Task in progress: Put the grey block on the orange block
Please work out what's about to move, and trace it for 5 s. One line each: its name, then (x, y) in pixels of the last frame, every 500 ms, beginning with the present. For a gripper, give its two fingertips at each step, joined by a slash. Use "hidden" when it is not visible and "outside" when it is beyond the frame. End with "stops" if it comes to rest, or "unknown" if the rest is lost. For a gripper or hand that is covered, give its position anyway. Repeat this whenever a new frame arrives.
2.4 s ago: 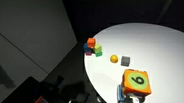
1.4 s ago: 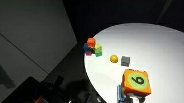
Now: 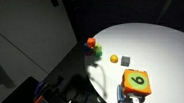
gripper: (75, 9)/(57, 7) (80, 14)/(63, 11) (80, 14)/(63, 11) (85, 25)/(69, 21) (96, 31)/(81, 27) (106, 38)/(91, 34) (111, 47)/(97, 43) (112, 50)/(98, 46) (112, 51)/(98, 47) (116, 54)/(102, 49) (122, 53)/(108, 48)

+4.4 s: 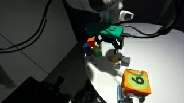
gripper: (114, 54)/(100, 49) (121, 54)/(107, 49) (124, 52)/(112, 47) (129, 52)/(117, 47) (132, 54)/(119, 50) (132, 57)/(119, 53) (131, 59)/(119, 55) (131, 59)/(119, 56) (131, 60)/(119, 56) (131, 60)/(121, 57) (130, 60)/(123, 58)

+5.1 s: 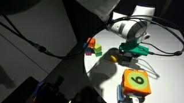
grey block: (126, 61) (128, 59) (131, 52) (127, 45) (118, 41) (109, 39) (102, 40) (100, 40) (100, 41) (98, 40) (95, 39)
gripper: (130, 60)/(123, 58) (132, 58)/(125, 55) (135, 51)/(126, 49) (131, 43)/(123, 41) (122, 39)/(114, 37) (114, 38)/(105, 36) (106, 38)/(98, 37) (105, 39)/(97, 37) (105, 39)/(97, 37) (103, 39)/(95, 37) (100, 37)/(93, 36)

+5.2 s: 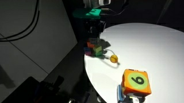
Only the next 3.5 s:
grey block: (94, 39) (92, 38) stops
gripper: (99, 37)/(92, 36) (96, 37)/(89, 36) (94, 36)/(88, 35) (94, 37)/(88, 36) (95, 37)/(86, 36) (97, 36)/(86, 35) (96, 32)/(85, 30) (97, 30)/(85, 27)

